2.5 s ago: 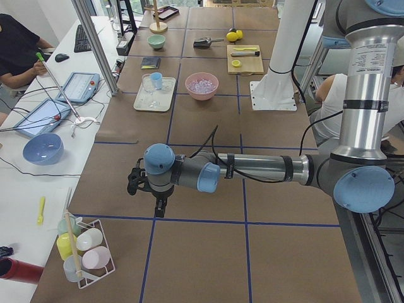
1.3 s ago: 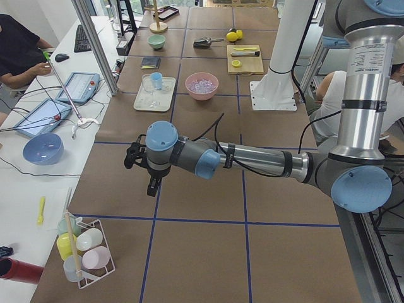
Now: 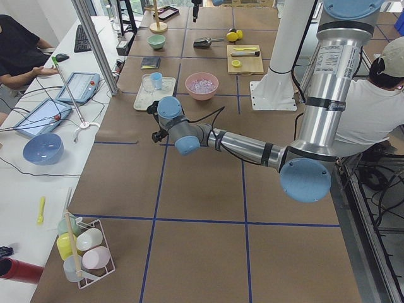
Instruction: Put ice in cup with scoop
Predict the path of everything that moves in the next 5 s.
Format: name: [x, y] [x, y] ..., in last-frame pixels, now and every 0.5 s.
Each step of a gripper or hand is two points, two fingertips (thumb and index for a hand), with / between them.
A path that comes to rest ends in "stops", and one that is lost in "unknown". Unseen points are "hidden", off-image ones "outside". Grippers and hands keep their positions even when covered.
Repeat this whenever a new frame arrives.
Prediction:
metal scoop: [205, 42] [205, 42] [205, 42] [205, 42] [205, 42] [202, 38] [200, 34] [197, 30] [188, 19] [182, 13] [182, 17]
green-handled reacher stick: [71, 96] [71, 96] [70, 95] [69, 93] [67, 92] [66, 91] [65, 90] [64, 88] [65, 91] stops
hand on the left: [53, 68]/[58, 71] [53, 68]/[58, 71] [52, 67]/[57, 71] [51, 67]/[55, 71] [49, 66]/[53, 70] [48, 64]/[52, 68] [47, 63]/[51, 67] [46, 61]/[49, 65] [46, 62]/[50, 66] stops
robot's left gripper: [160, 140]/[176, 131] [162, 138]/[178, 130] [164, 136]/[180, 128] [164, 136]/[180, 128] [164, 135]/[180, 128] [164, 136]/[180, 128] [165, 133]/[181, 126] [164, 131]/[181, 124] [164, 128]/[181, 121] stops
robot's right gripper: [194, 21]/[195, 17] [201, 29]/[202, 25] [211, 39]/[212, 34] [213, 42]/[214, 36] [214, 44]/[215, 38] [215, 45]/[215, 41] [215, 44]/[215, 43] [209, 36]/[209, 35] [196, 21]/[197, 20] [192, 16]/[192, 15] [189, 17]/[187, 15]

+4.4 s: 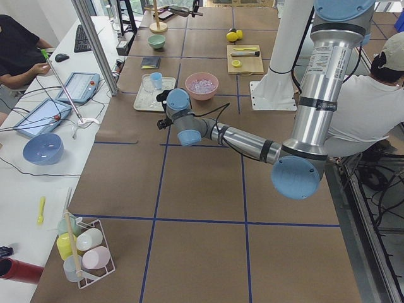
metal scoop: [182, 11] [182, 16] [183, 21] [188, 28] [193, 35] [198, 41] [201, 45] [205, 48] [203, 54] [202, 59] [203, 63]
robot's left gripper: [165, 127]/[181, 120] [165, 127]/[182, 120] [172, 118]/[187, 113] [183, 103]/[198, 100] [188, 104]/[203, 101] [191, 102]/[205, 100] [193, 100]/[207, 99] stops
robot's right gripper: [193, 17]/[193, 16] [189, 14]/[188, 13] [196, 24]/[194, 22] [201, 30]/[199, 29] [204, 33]/[201, 32] [205, 32]/[202, 32] [209, 32]/[206, 32] [211, 36]/[208, 35] [210, 40]/[207, 40] [206, 42]/[202, 41] [205, 45]/[202, 45]

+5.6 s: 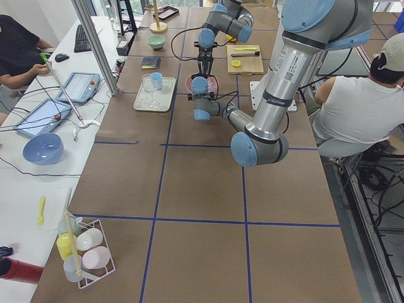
metal scoop: [205, 68] [205, 70] [205, 71] stops
robot's right gripper: [207, 46]/[204, 46] [207, 47]/[204, 47] [207, 48]/[203, 48] [205, 53]/[202, 53] [206, 58]/[202, 58] [205, 62]/[202, 62] [205, 65]/[202, 64] [205, 66]/[202, 66] stops

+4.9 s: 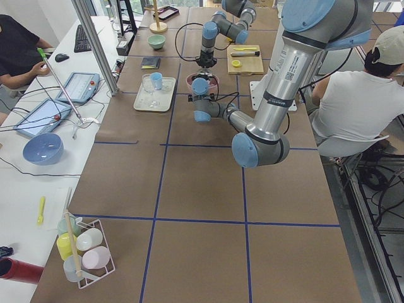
metal scoop: [204, 74] [200, 69] [195, 61] [187, 51] [179, 45] [175, 46] [172, 51] [168, 56] [165, 61] stops
robot's left gripper: [194, 101]/[208, 100] [194, 101]/[208, 100] [192, 101]/[207, 100] [187, 103]/[202, 102] [172, 106]/[187, 103] [155, 116]/[171, 111] [143, 126]/[160, 119] [138, 131]/[154, 124] [137, 134]/[153, 127] stops
robot's right gripper: [206, 69]/[203, 69] [204, 66]/[201, 66] [201, 62]/[197, 61] [196, 56]/[193, 55] [192, 43]/[189, 41] [187, 43]/[185, 42] [180, 50]/[178, 48] [179, 53]/[177, 52] [178, 54]/[176, 52] [176, 53]/[174, 52] [176, 49]/[173, 47]

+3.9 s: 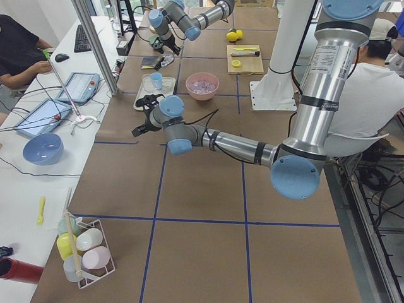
metal scoop: [165, 61] [165, 60] [165, 59] [164, 59] [164, 58] [163, 57] [163, 55] [163, 53] [164, 49] [165, 38] [164, 21]
green-handled reacher stick: [66, 89] [65, 90] [65, 92] [65, 93] [64, 92] [64, 92] [64, 92] [64, 92] [64, 92] [61, 89] [55, 84]
hand on the left: [48, 62]/[52, 67] [47, 60]/[51, 67] [45, 59]/[50, 66] [44, 58]/[49, 66] stops
robot's left gripper: [137, 134]/[153, 127] [136, 135]/[152, 127] [136, 135]/[152, 127] [136, 135]/[153, 127] [136, 135]/[153, 128] [136, 135]/[153, 128] [136, 135]/[153, 128] [136, 135]/[153, 128] [136, 135]/[153, 128] [139, 141]/[155, 133] [141, 145]/[157, 136]
robot's right gripper: [178, 54]/[176, 52] [177, 54]/[174, 52] [176, 49]/[173, 47] [176, 47]/[173, 46] [175, 45]/[172, 43] [174, 43]/[172, 41] [173, 41]/[170, 40] [172, 39]/[170, 38] [172, 34]/[170, 33] [175, 32]/[172, 30] [179, 19]/[176, 17]

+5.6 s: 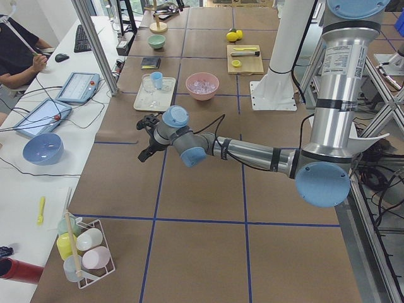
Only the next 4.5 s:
metal scoop: [167, 9] [171, 11] [185, 16] [195, 27] [201, 34] [204, 37] stops
green-handled reacher stick: [20, 37] [18, 29] [14, 27] [11, 34] [9, 42] [9, 50] [9, 57] [9, 64] [9, 52] [9, 38]
hand on the left: [39, 55]/[46, 59] [38, 53]/[45, 56] [37, 53]/[44, 57] [37, 55]/[43, 59] [38, 59]/[45, 63] [40, 60]/[48, 64] [42, 60]/[49, 63] [43, 59]/[50, 61] [37, 59]/[47, 64] [22, 54]/[33, 61]
robot's left gripper: [143, 157]/[158, 147] [139, 170]/[153, 158] [129, 171]/[144, 158] [137, 177]/[150, 162] [137, 176]/[151, 161] [136, 174]/[150, 159] [136, 174]/[149, 158] [136, 174]/[149, 159] [138, 180]/[150, 164] [138, 185]/[150, 167]
robot's right gripper: [181, 10]/[180, 8] [188, 13]/[187, 11] [200, 21]/[200, 20] [208, 31]/[207, 29] [213, 37]/[213, 36] [215, 40]/[215, 38] [215, 41]/[216, 37] [209, 36]/[210, 29] [200, 20]/[201, 15] [200, 9]/[199, 4]

